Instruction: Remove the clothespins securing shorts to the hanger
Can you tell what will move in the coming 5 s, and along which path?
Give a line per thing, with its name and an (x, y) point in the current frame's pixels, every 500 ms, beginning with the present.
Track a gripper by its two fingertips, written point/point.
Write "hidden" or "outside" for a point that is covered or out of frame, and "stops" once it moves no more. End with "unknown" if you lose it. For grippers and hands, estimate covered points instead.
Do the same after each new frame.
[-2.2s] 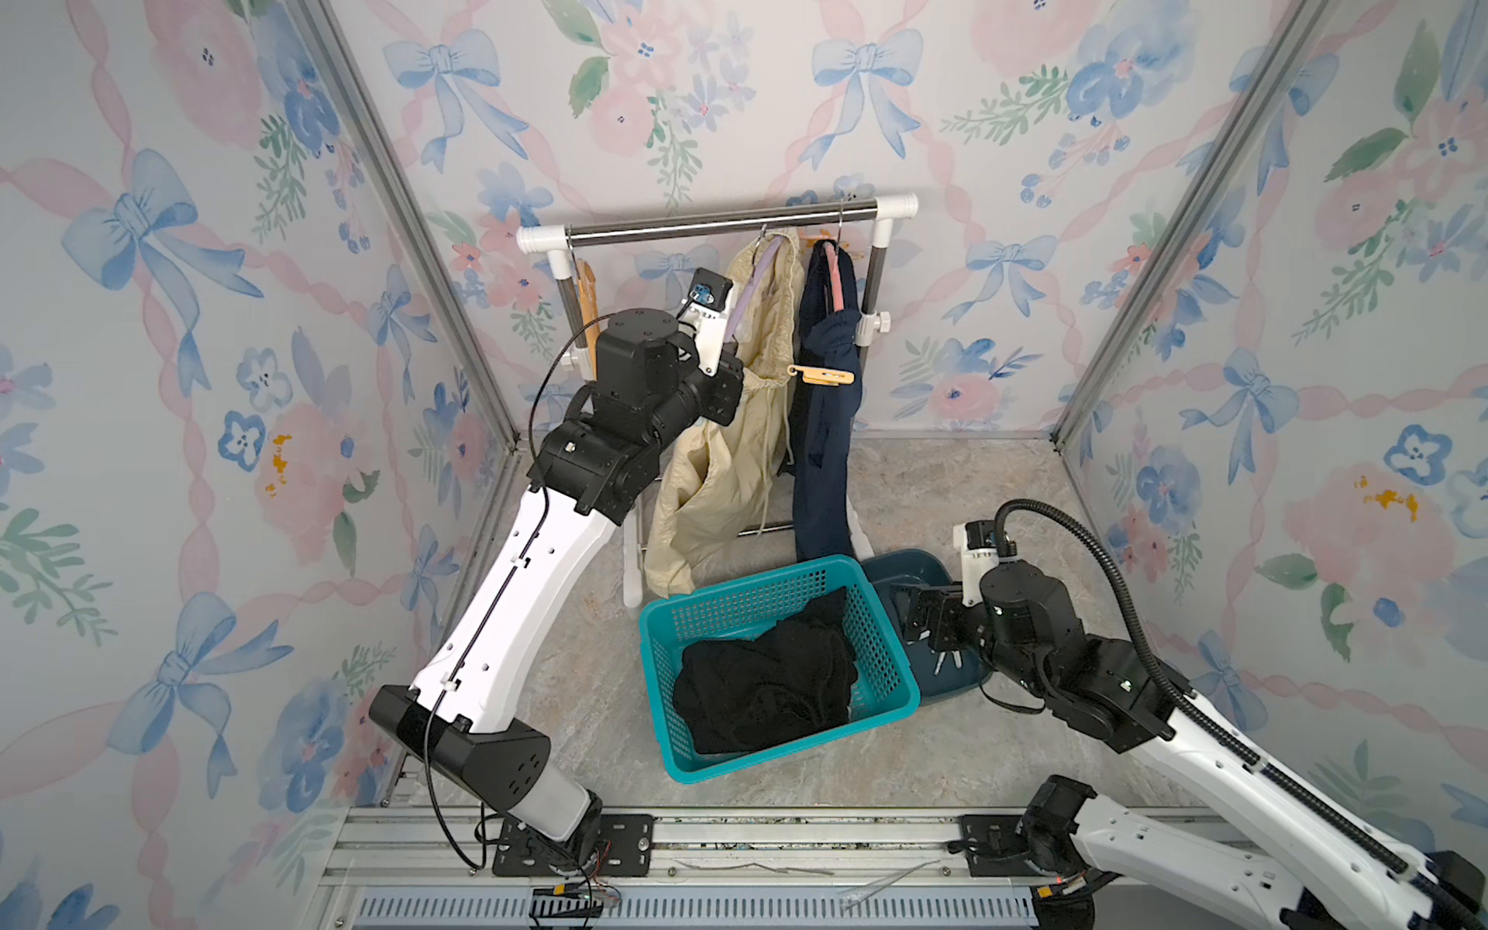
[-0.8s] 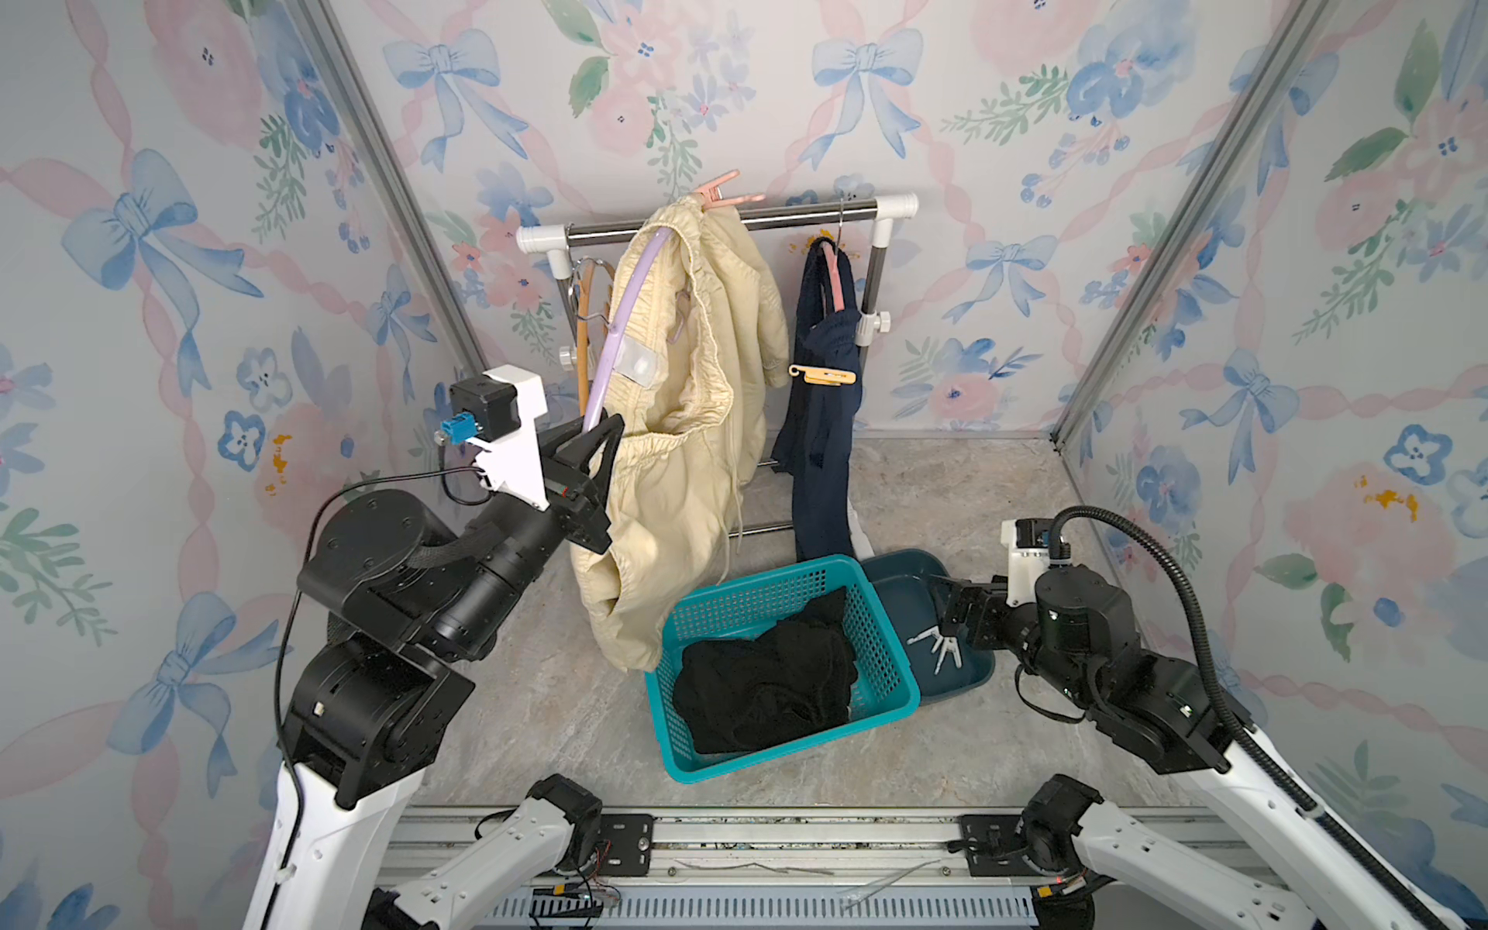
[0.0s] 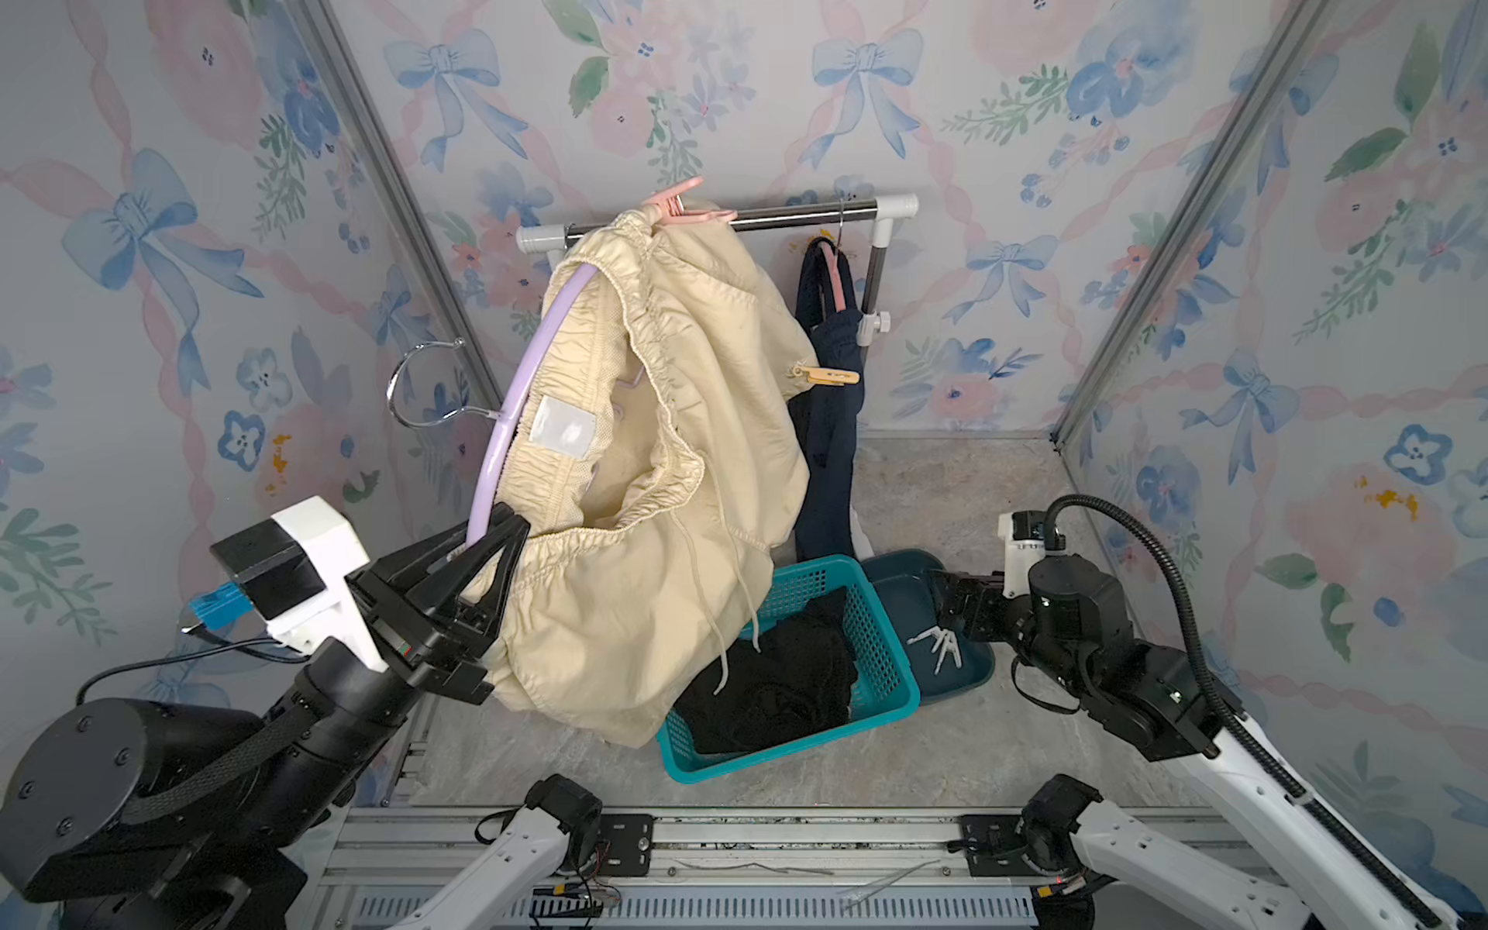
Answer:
beige shorts: (649, 484) (713, 542) (749, 588) (731, 608) (726, 630) (729, 650) (731, 654) (732, 658) (731, 658) (730, 654) (726, 640)
purple hanger: (572, 409) (670, 461) (728, 503) (710, 528) (711, 554) (728, 576) (733, 580) (737, 584) (737, 584) (730, 578) (711, 559)
pink clothespin: (686, 205) (813, 315) (883, 397) (844, 424) (841, 464) (868, 509) (875, 515) (879, 518) (877, 518) (906, 518) (931, 577)
robot's left gripper: (519, 508)/(530, 516) (567, 570)/(576, 581) (702, 533)/(707, 540) (651, 569)/(658, 577) (661, 593)/(667, 602) (687, 607)/(693, 615) (691, 615)/(695, 623) (691, 617)/(696, 625) (691, 620)/(696, 629) (687, 607)/(693, 615) (673, 583)/(680, 590)
robot's right gripper: (929, 574)/(991, 575) (925, 570)/(987, 572) (945, 580)/(1008, 576) (912, 572)/(962, 543) (874, 551)/(916, 497) (856, 552)/(888, 491) (860, 549)/(884, 500) (866, 535)/(881, 504) (872, 522)/(878, 511) (905, 518)/(912, 508) (932, 573)/(941, 570)

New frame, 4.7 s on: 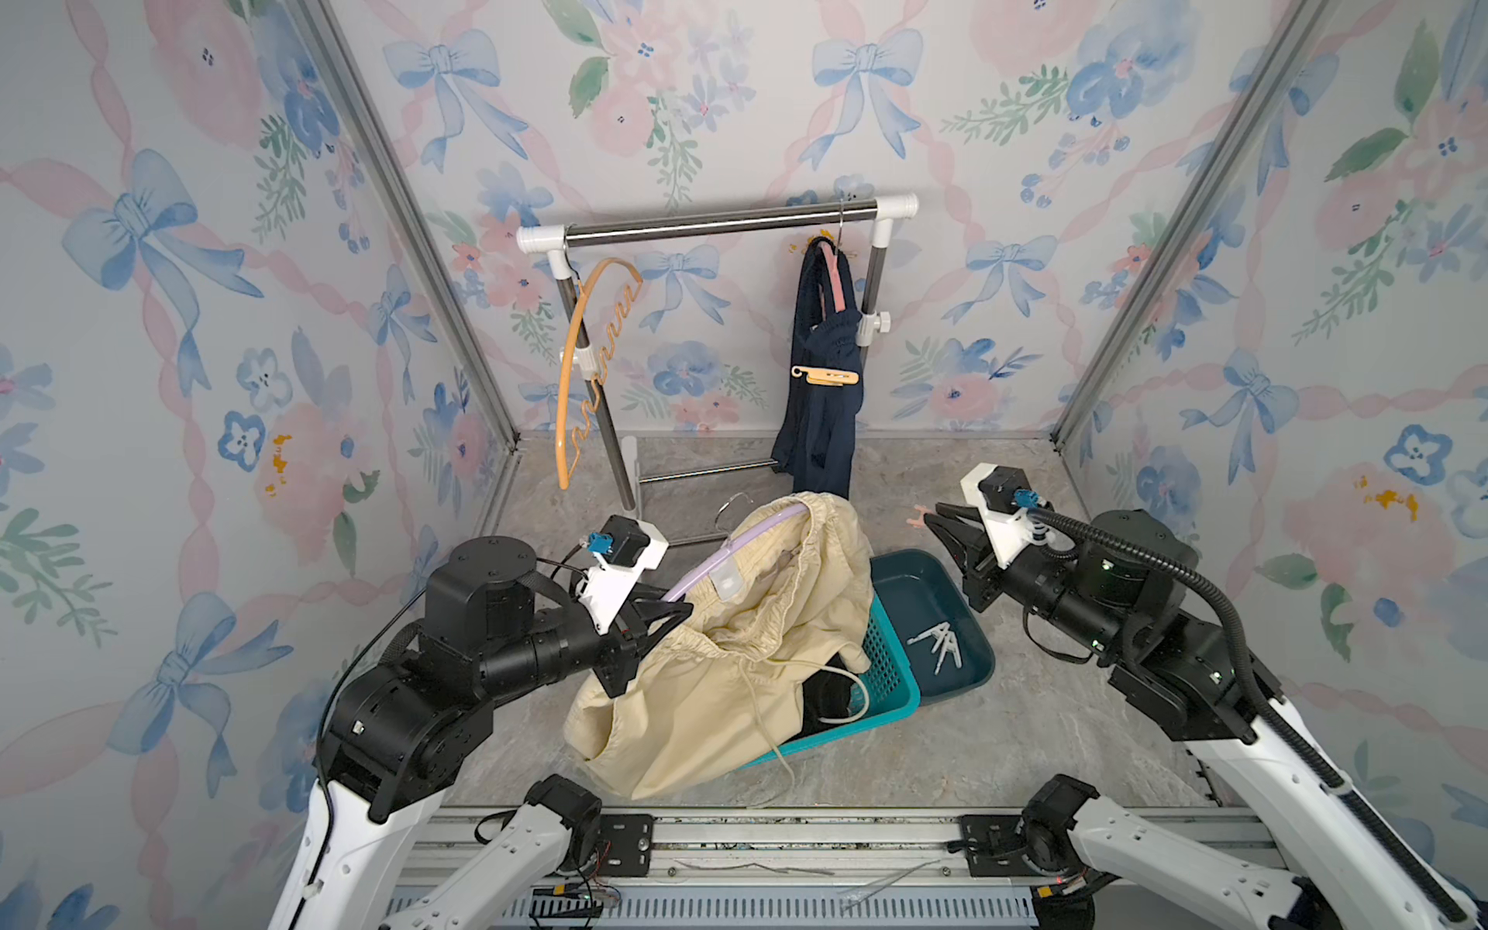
beige shorts: (730, 651) (723, 632) (709, 607) (703, 611) (706, 622) (716, 628) (728, 641) (739, 653) (732, 665) stops
purple hanger: (725, 574) (702, 549) (672, 523) (673, 527) (692, 535) (722, 539) (754, 560) (786, 581) (797, 584) stops
pink clothespin: (925, 518) (935, 616) (916, 625) (909, 634) (909, 642) (909, 642) hidden hidden (909, 642) stops
robot's left gripper: (686, 601)/(691, 608) (664, 575)/(671, 582) (627, 556)/(636, 563) (629, 562)/(637, 569) (654, 561)/(662, 568) (689, 556)/(695, 563) (730, 569)/(735, 577) (773, 578)/(778, 586) (775, 578)/(780, 585) (781, 580)/(786, 588) (746, 536)/(785, 582)
robot's right gripper: (928, 516)/(937, 509) (933, 603)/(942, 602) (919, 606)/(927, 606) (913, 614)/(924, 614) (903, 616)/(944, 618) (907, 589)/(948, 587) (873, 583)/(910, 567) (849, 570)/(881, 544) (812, 541)/(840, 516) (813, 523)/(821, 516) (815, 528)/(817, 526)

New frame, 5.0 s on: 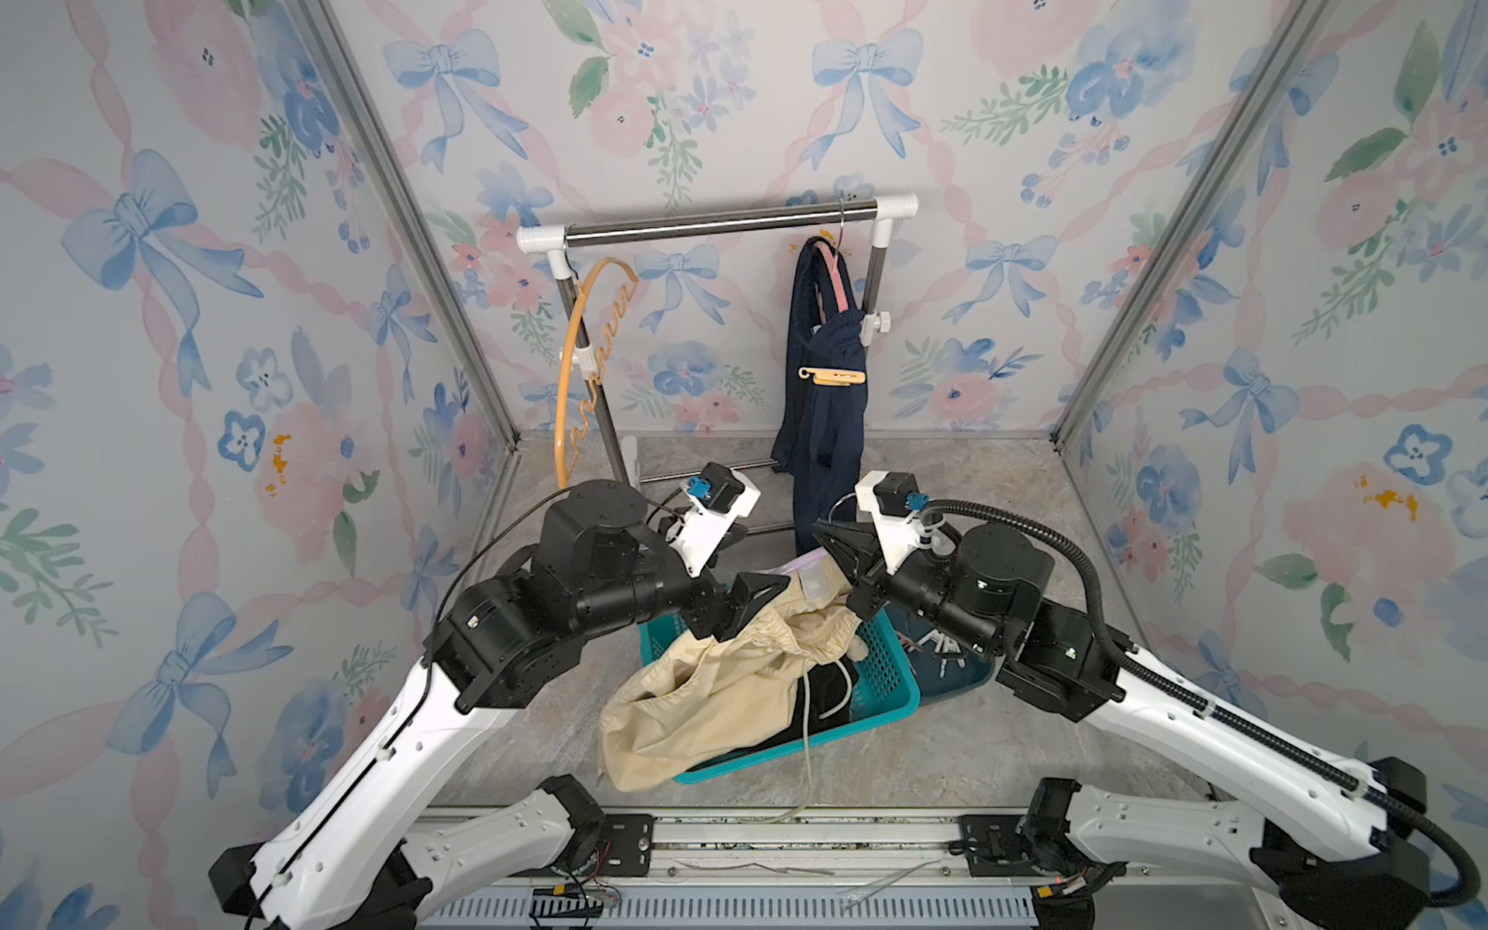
beige shorts: (732, 667) (730, 670) (730, 666) (730, 663) (730, 664) (730, 665) (730, 667) (724, 664) (732, 674) (740, 677) (770, 653)
purple hanger: (802, 586) (807, 588) (807, 584) (807, 582) (807, 582) (807, 584) (807, 586) (807, 584) (809, 595) (809, 596) (849, 572)
mint green clothespin: hidden (693, 609) (689, 603) (686, 595) (687, 597) (689, 601) (690, 606) (683, 594) (674, 570) (674, 546) (679, 528)
robot's left gripper: (746, 536)/(785, 582) (653, 567)/(710, 600) (684, 606)/(725, 621) (707, 600)/(728, 607) (704, 589)/(722, 594) (701, 582)/(710, 582) (702, 579)/(707, 579) (686, 561)/(692, 562) (673, 532)/(679, 534) (674, 507)/(682, 509) (677, 486)/(684, 489)
robot's right gripper: (815, 528)/(817, 526) (828, 530)/(830, 528) (827, 525)/(829, 523) (826, 524)/(828, 522) (826, 524)/(828, 521) (825, 525)/(827, 523) (824, 528)/(826, 525) (824, 529)/(826, 527) (826, 542)/(828, 540) (805, 545)/(807, 543) (884, 493)/(887, 491)

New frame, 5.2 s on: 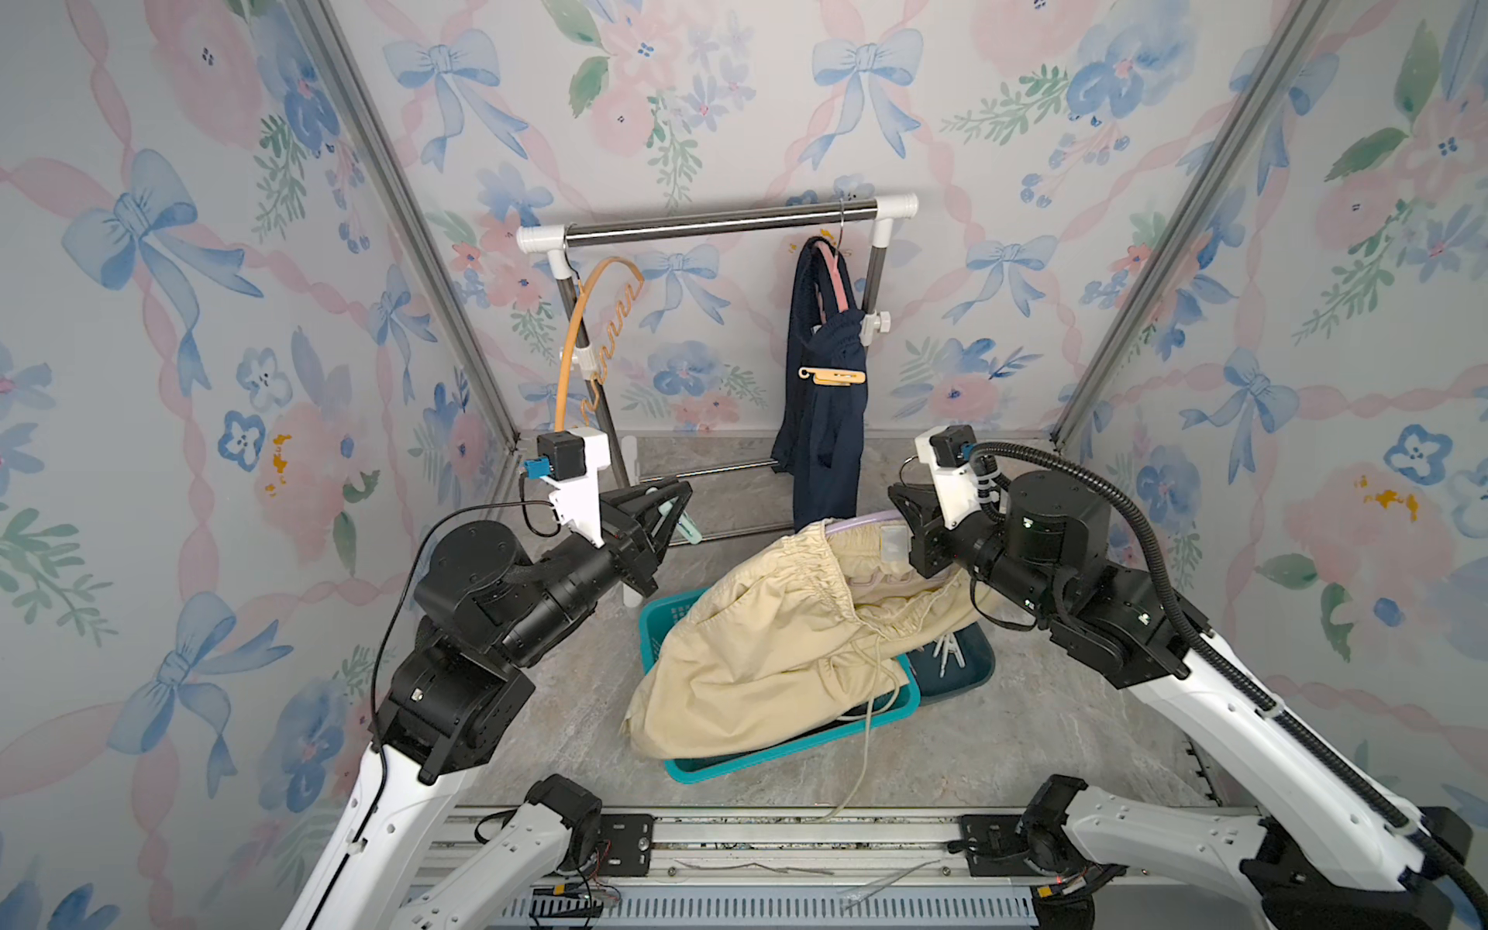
beige shorts: (784, 642) (761, 655) (743, 670) (757, 678) stops
purple hanger: (870, 560) (803, 577) (754, 604) (762, 621) stops
mint green clothespin: (681, 521) (667, 520) (659, 527) (668, 536) (679, 542) (715, 545) (756, 553) (781, 555) (877, 553) hidden hidden
robot's left gripper: (682, 484)/(689, 487) (661, 482)/(668, 484) (659, 492)/(667, 495) (668, 505)/(675, 507) (673, 509)/(680, 511) (718, 510)/(724, 511) (763, 526)/(768, 527) (773, 533)/(779, 534) (721, 507)/(771, 513) (715, 514)/(769, 529) (712, 517)/(765, 533)
robot's right gripper: (892, 489)/(895, 487) (770, 538)/(772, 536) (741, 561)/(743, 560) (746, 576)/(755, 571) (749, 597)/(784, 579) (781, 585)/(807, 563) (758, 582)/(787, 551) (754, 561)/(760, 554) (859, 559)/(868, 556) (976, 602)/(984, 605) (941, 626)/(949, 628)

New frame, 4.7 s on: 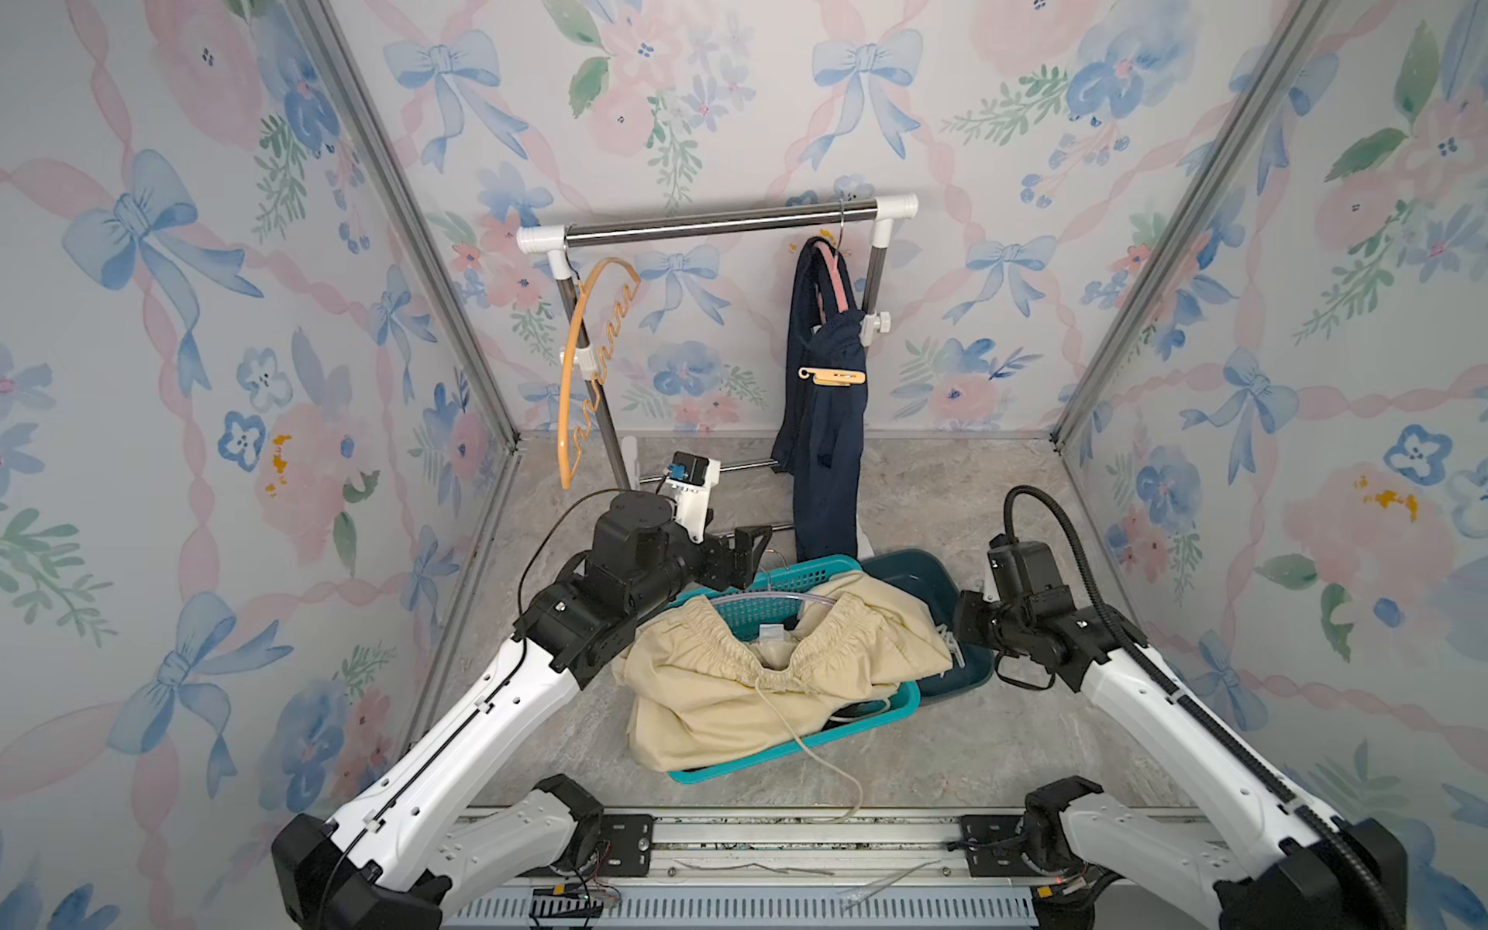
beige shorts: (763, 681) (763, 681) (763, 681) (763, 681) (763, 681) (769, 677) (772, 667) (765, 646) (757, 613) (754, 581) (744, 578)
purple hanger: (767, 625) (767, 625) (767, 625) (767, 625) (767, 625) (767, 623) (765, 607) (752, 570) (737, 522) (743, 478) (728, 484)
robot's left gripper: (714, 516)/(768, 532) (709, 516)/(763, 532) (705, 526)/(756, 542) (723, 574)/(754, 591) (732, 592)/(752, 616) (738, 596)/(745, 606) (732, 583)/(734, 585) (704, 541)/(706, 544) (673, 467)/(674, 469) (698, 417)/(700, 420) (688, 409)/(689, 411)
robot's right gripper: (956, 615)/(964, 617) (933, 627)/(941, 628) (929, 627)/(937, 628) (927, 627)/(953, 629) (941, 611)/(974, 614) (940, 611)/(972, 614) (941, 607)/(973, 612) (927, 589)/(960, 589) (910, 567)/(943, 563) stops

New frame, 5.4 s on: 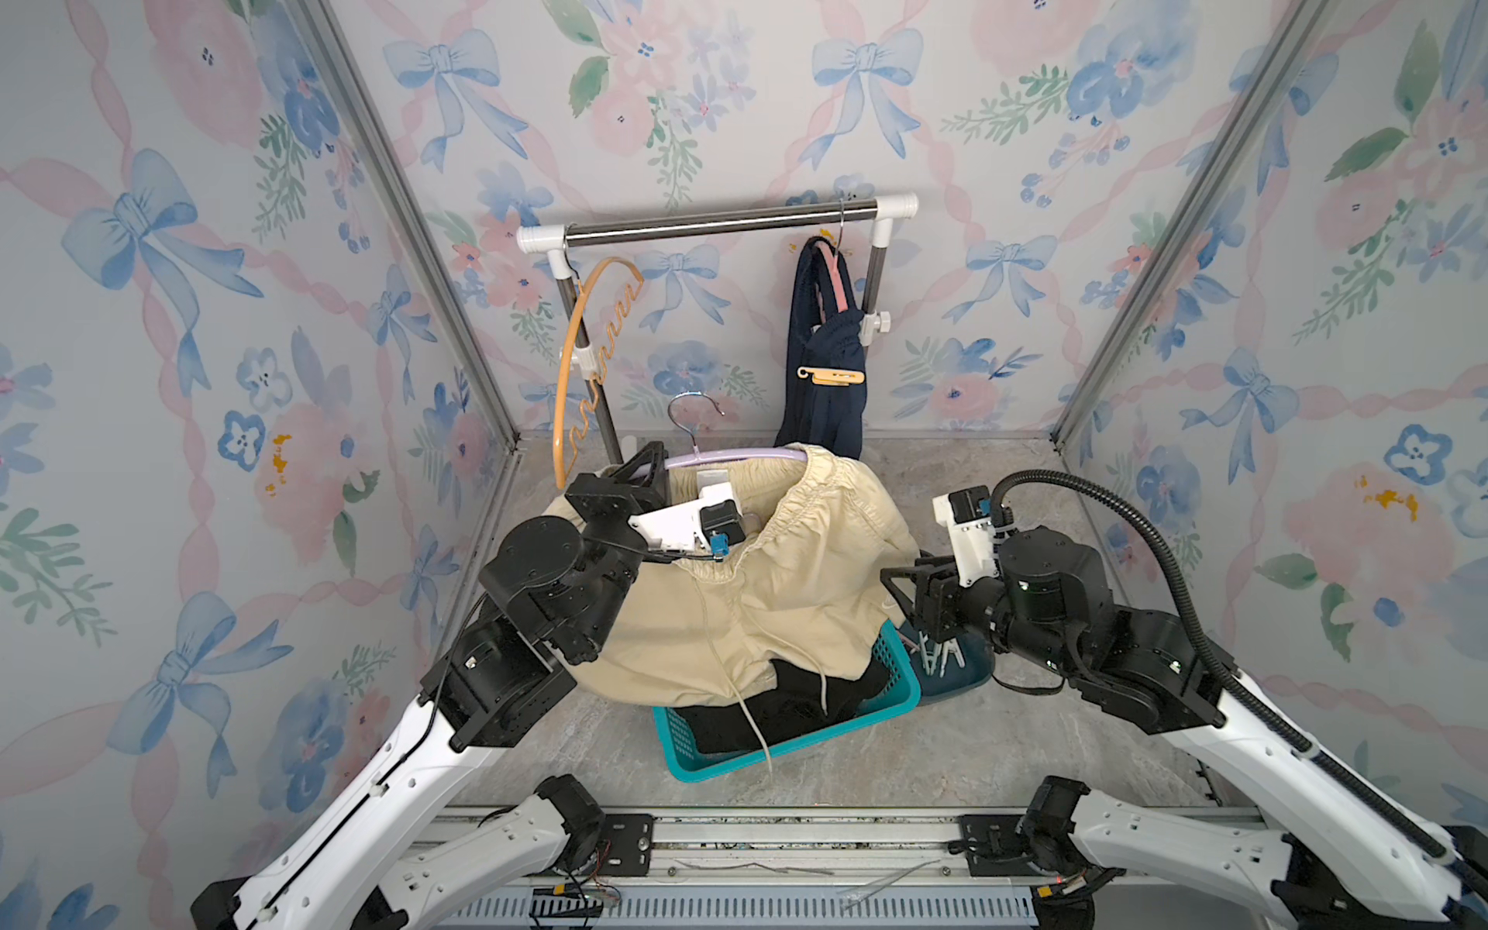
beige shorts: (735, 581) (735, 589) (731, 591) (716, 579) (719, 577) (721, 582) (728, 589) (736, 593) (757, 589) (773, 593) (789, 598)
purple hanger: (711, 500) (720, 508) (725, 507) (718, 490) (716, 489) (714, 498) (722, 503) (747, 486) (791, 457) (792, 441) (794, 426)
robot's left gripper: (661, 449)/(662, 451) (670, 461)/(671, 464) (674, 457)/(675, 459) (667, 438)/(668, 441) (666, 432)/(666, 435) (662, 445)/(663, 448) (661, 452)/(663, 455) (667, 436)/(669, 438) (715, 411)/(717, 414) (753, 421)/(756, 424) (673, 426)/(677, 428)
robot's right gripper: (882, 574)/(914, 564) (821, 543)/(869, 525) (781, 481)/(854, 463) (796, 475)/(851, 461) (851, 482)/(865, 479) (905, 490)/(912, 489) (909, 509)/(913, 509) (914, 519)/(917, 519) (957, 518)/(960, 518) (957, 520)/(961, 520) (861, 500)/(864, 498)

